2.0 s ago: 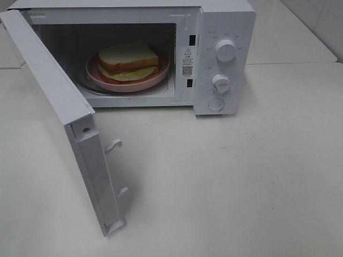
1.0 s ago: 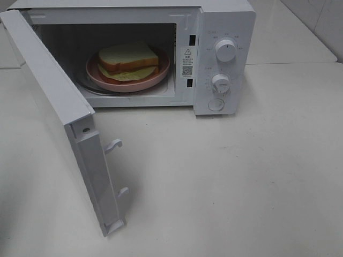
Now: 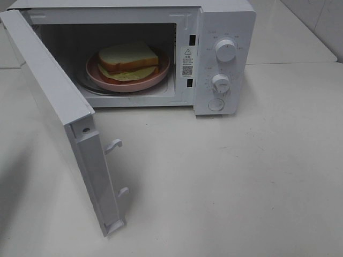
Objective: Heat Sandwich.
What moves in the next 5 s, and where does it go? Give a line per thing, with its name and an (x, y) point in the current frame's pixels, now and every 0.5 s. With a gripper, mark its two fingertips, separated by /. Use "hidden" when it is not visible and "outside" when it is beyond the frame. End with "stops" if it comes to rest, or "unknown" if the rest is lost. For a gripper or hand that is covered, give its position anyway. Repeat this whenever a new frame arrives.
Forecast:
white microwave door: (61, 117) (61, 117) (85, 103) (105, 85) (109, 72) (109, 67) (109, 65) stops
left gripper: outside (1, 72)/(2, 77) (37, 69)/(39, 76) (72, 62)/(74, 69) (110, 57)/(112, 63) (142, 51)/(145, 56) (161, 49)/(164, 54) (165, 54)/(169, 59) (155, 74)/(160, 79) (142, 107)/(150, 112) outside

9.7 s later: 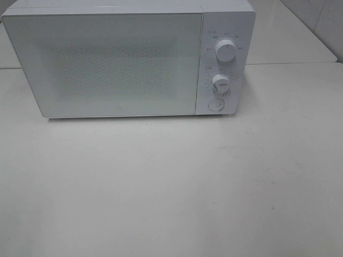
right gripper: outside outside outside outside (312, 66)/(333, 58) (283, 65)/(309, 61) (251, 73)/(283, 74) (221, 82)/(256, 84) (205, 80)/(242, 81) (201, 80)/(239, 81) (205, 81)/(235, 82)

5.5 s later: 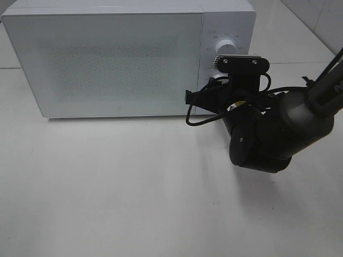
right gripper: (212, 82)/(229, 83) (212, 81)/(229, 85) (215, 78)/(226, 88) (218, 76)/(223, 91) (221, 75)/(221, 92) (222, 75)/(220, 92) (223, 76)/(218, 92) (222, 78)/(220, 103) (219, 81)/(217, 110) (206, 94)/(200, 105) (193, 141)/(205, 124)

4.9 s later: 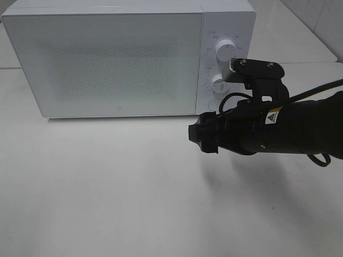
right gripper: (191, 134)/(203, 118) (202, 168)/(214, 148) (236, 190)/(265, 161) (291, 212)/(319, 171) outside outside outside outside outside outside outside

